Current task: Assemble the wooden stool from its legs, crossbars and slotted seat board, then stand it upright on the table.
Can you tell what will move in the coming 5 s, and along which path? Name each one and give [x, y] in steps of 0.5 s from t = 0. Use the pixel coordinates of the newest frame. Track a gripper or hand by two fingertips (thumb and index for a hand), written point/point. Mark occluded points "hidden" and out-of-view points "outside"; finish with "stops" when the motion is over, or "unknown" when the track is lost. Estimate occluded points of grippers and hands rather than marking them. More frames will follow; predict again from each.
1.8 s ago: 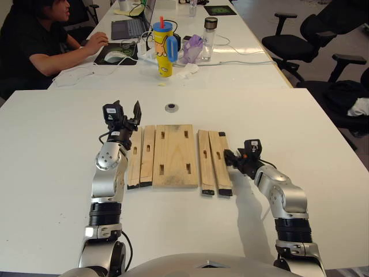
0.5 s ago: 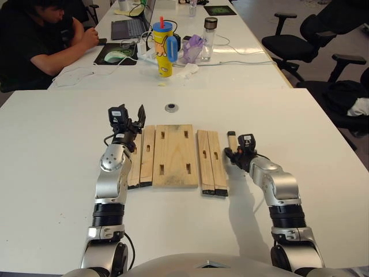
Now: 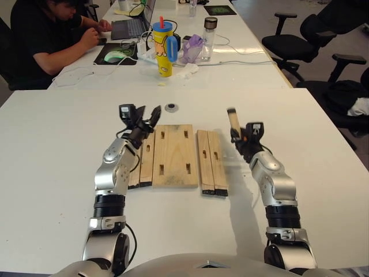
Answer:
short wooden crossbar with black ends: [235, 125] [197, 109] [189, 107] [180, 105] [172, 103] [158, 116] [144, 130] [133, 140] [134, 139] [136, 138] hidden
left gripper: [145, 106]/[160, 106] [175, 84]/[180, 83] [168, 83]/[173, 83] [160, 82]/[166, 83] [153, 81]/[159, 83] [139, 97]/[145, 99] [125, 114]/[131, 115] [114, 127]/[121, 128] [116, 123]/[122, 124] [127, 120]/[133, 122] [132, 122]/[136, 125]
right gripper: [232, 129]/[242, 128] [195, 117]/[206, 112] [195, 121]/[205, 114] [194, 124]/[205, 117] [194, 128]/[204, 119] [201, 128]/[211, 121] [208, 128]/[219, 122] [213, 129]/[224, 123] [210, 130]/[221, 125] [206, 136]/[217, 130] [207, 141]/[218, 135]
hand on the left: [95, 32]/[99, 33] [99, 33]/[103, 35] [98, 34]/[102, 35] [97, 34]/[101, 35] [97, 34]/[101, 36] [98, 35]/[102, 37] [98, 35]/[103, 37] stops

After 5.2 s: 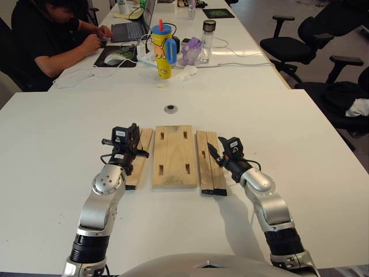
left gripper: [133, 123]/[138, 126] [123, 122]/[131, 121] [118, 45]/[136, 43] [125, 62]/[141, 61] [131, 82]/[143, 82] [112, 36]/[128, 35] [127, 92]/[140, 94] [109, 76]/[125, 77] [110, 133]/[122, 133] [91, 149]/[102, 148] [102, 152]/[111, 152]
right gripper: [207, 143]/[218, 137] [205, 140]/[216, 134] [203, 138]/[214, 133] [202, 138]/[213, 132] [201, 138]/[212, 132] [201, 138]/[211, 132] [201, 138]/[211, 132] [201, 139]/[211, 133] [202, 140]/[212, 134] [204, 138]/[215, 133] [207, 136]/[218, 131]
hand on the left: [97, 38]/[101, 40] [72, 35]/[69, 33] [69, 38]/[66, 36] [71, 39]/[68, 38] [74, 42]/[72, 40] outside [77, 39]/[74, 38] [75, 38]/[72, 37] [74, 41]/[71, 40] [74, 44]/[72, 43] [74, 44]/[72, 43]

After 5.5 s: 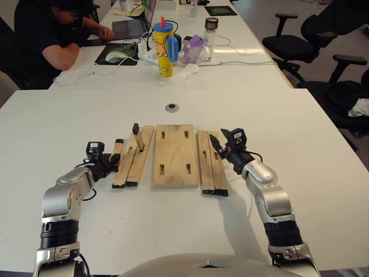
short wooden crossbar with black ends: [117, 155] [117, 155] [117, 155] [116, 155] [113, 155] [114, 154] [92, 92] [187, 58] [195, 70] [203, 82] [211, 95]
long slotted wooden leg: [217, 163] [217, 163] [217, 163] [217, 163] [217, 163] [225, 156] stops
left gripper: [114, 155]/[119, 156] [115, 155]/[121, 155] [116, 156]/[123, 155] [115, 156]/[122, 155] [109, 156]/[117, 156] [110, 155]/[118, 156] [85, 98]/[97, 98] [175, 62]/[186, 73] [184, 73]/[194, 83] [192, 83]/[202, 94] [197, 92]/[207, 103]
right gripper: [209, 134]/[221, 129] [213, 142]/[224, 137] [217, 150]/[228, 146] [218, 157]/[229, 152] [216, 160]/[227, 155] [224, 154]/[234, 149] [229, 113]/[243, 108] [216, 72]/[221, 72] [216, 70]/[223, 69] [217, 69]/[225, 67] [220, 71]/[229, 69]

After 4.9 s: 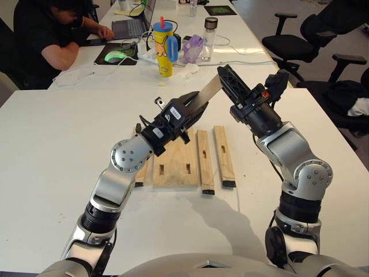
short wooden crossbar with black ends: [209, 92] [219, 108] [229, 125] [237, 137] [233, 135] [230, 133] stops
left gripper: [199, 91]/[208, 102] [190, 93]/[202, 104] [180, 95]/[197, 106] [174, 97]/[193, 108] [181, 102]/[199, 114] [184, 104]/[201, 116] [182, 103]/[200, 115] [181, 102]/[200, 114] [181, 102]/[200, 113] stops
right gripper: [218, 68]/[227, 65] [229, 87]/[237, 85] [240, 107]/[247, 105] [247, 122]/[254, 120] [240, 119]/[247, 117] [232, 118]/[238, 115] [230, 121]/[236, 118] [238, 72]/[249, 70] [233, 69]/[245, 68] [225, 81]/[236, 79] [217, 93]/[227, 91]
hand on the left: [73, 44]/[70, 43] [73, 44]/[70, 43] [73, 44]/[70, 43] [73, 44]/[70, 43] [73, 44]/[70, 43] [73, 44]/[71, 43] [73, 44]/[71, 43] [73, 44]/[70, 43] [73, 40]/[70, 39] [73, 36]/[70, 35] [73, 31]/[70, 31]

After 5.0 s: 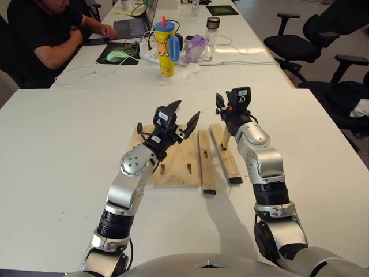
short wooden crossbar with black ends: [142, 137] [142, 137] [141, 137] [151, 123] [161, 109] [172, 95] [185, 92] [188, 102] [190, 110] [194, 130] [181, 136]
long slotted wooden leg: [131, 158] [131, 158] [130, 158] [127, 157] [124, 156] stops
long slotted wooden leg: [144, 156] [144, 156] [144, 156] [157, 142] [171, 128] [189, 115] [212, 115] [215, 125] [217, 132] [227, 146] [213, 140]
left gripper: [181, 100]/[200, 111] [109, 84]/[136, 94] [128, 124]/[149, 130] [136, 105]/[155, 112] [144, 87]/[161, 95] [149, 64]/[166, 74] [153, 52]/[174, 64] [160, 63]/[180, 69] [168, 65]/[177, 63] [125, 79]/[130, 78] [162, 161]/[172, 179]
right gripper: [217, 93]/[227, 91] [241, 57]/[254, 55] [236, 66]/[248, 63] [235, 71]/[247, 70] [235, 76]/[246, 76] [236, 84]/[246, 84] [241, 95]/[258, 83] [237, 92]/[250, 86] [234, 90]/[244, 88] [240, 108]/[246, 112] [217, 110]/[214, 122]
hand on the left: [73, 31]/[70, 31] [55, 2]/[50, 1] [55, 2]/[50, 1] [56, 6]/[54, 3] [57, 10]/[58, 6] [59, 14]/[63, 9] [60, 14]/[65, 9] [92, 24]/[97, 23] [107, 31]/[112, 32] stops
hand on the right: [107, 35]/[111, 38] [107, 35]/[111, 38] [105, 33]/[110, 36] [104, 34]/[109, 36] [103, 34]/[108, 36] [103, 34]/[107, 36] [103, 34]/[107, 35] [102, 30]/[108, 30] [104, 28]/[111, 28] [105, 27]/[112, 28] [107, 27]/[114, 28]

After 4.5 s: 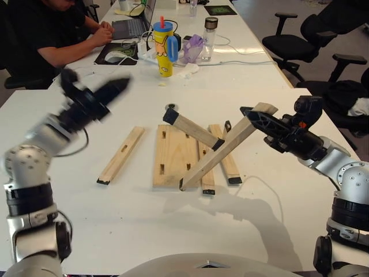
short wooden crossbar with black ends: [194, 130] [181, 136] [183, 137] [175, 149] [175, 146] [172, 137] [173, 135] [173, 133] stops
long slotted wooden leg: [227, 146] [213, 140] [215, 140] [209, 146] [207, 142] [203, 131] [202, 128] [202, 126] stops
long slotted wooden leg: [206, 162] [206, 162] [206, 162] [206, 162] [206, 162] [207, 162] [207, 162] [208, 162] [209, 162] [213, 137] [220, 61]
slotted wooden seat board: [175, 156] [175, 156] [177, 156] [177, 156] [178, 151] [174, 143] [173, 142] [173, 141] stops
left gripper: [125, 79]/[130, 78] [162, 161]/[172, 179] [173, 167]/[180, 189] [175, 165]/[181, 186] [176, 161]/[183, 181] [173, 154]/[182, 172] [173, 152]/[182, 170] [174, 151]/[183, 167] [174, 150]/[184, 166] [167, 152]/[178, 169] [173, 165]/[186, 185]
right gripper: [240, 108]/[246, 112] [217, 110]/[214, 122] [217, 112]/[215, 124] [204, 122]/[204, 138] [205, 120]/[203, 137] [219, 117]/[213, 135] [213, 136]/[214, 146] [206, 154]/[214, 157] [202, 167]/[215, 165] [208, 141]/[221, 139] [215, 63]/[230, 64]
hand on the right: [105, 27]/[112, 28] [107, 27]/[114, 28] [107, 27]/[113, 28] [84, 19]/[81, 15] [85, 21]/[82, 16] [84, 20]/[80, 15] [85, 20]/[81, 15] [86, 20]/[82, 16] [86, 21]/[83, 16] [83, 19]/[80, 15] [83, 19]/[80, 14]

